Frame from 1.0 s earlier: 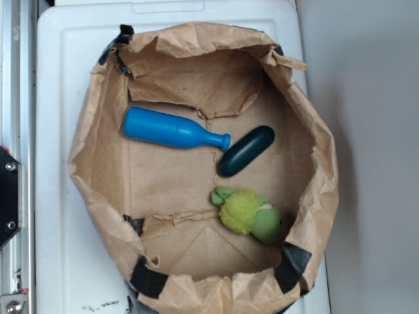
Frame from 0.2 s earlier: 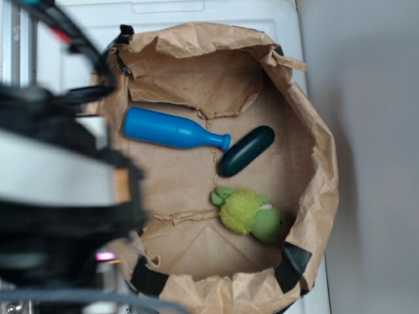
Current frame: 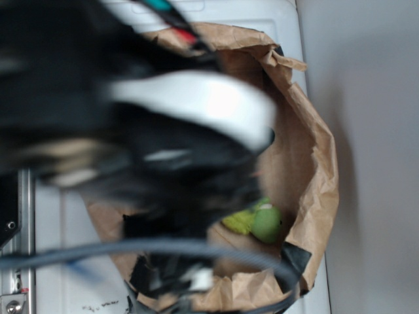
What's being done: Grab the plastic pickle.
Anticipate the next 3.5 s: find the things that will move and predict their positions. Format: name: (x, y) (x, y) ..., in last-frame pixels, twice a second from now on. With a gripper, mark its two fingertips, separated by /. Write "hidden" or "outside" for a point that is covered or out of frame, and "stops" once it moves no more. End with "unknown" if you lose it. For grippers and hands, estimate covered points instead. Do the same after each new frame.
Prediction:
dark green plastic pickle: (246, 151) (246, 151) (246, 151) (246, 151) (246, 151) (244, 146) (242, 138) (239, 130)
blue plastic bottle: hidden (172, 130) (172, 130) (172, 130) (171, 131) (164, 130) (155, 128) (145, 126)
black robot gripper: (177, 154)/(252, 160) (252, 126)/(331, 136) (266, 122)/(346, 132) (240, 134)/(307, 143) (225, 143)/(272, 149) (227, 141)/(263, 147) (223, 134)/(257, 139) (219, 127)/(250, 132)

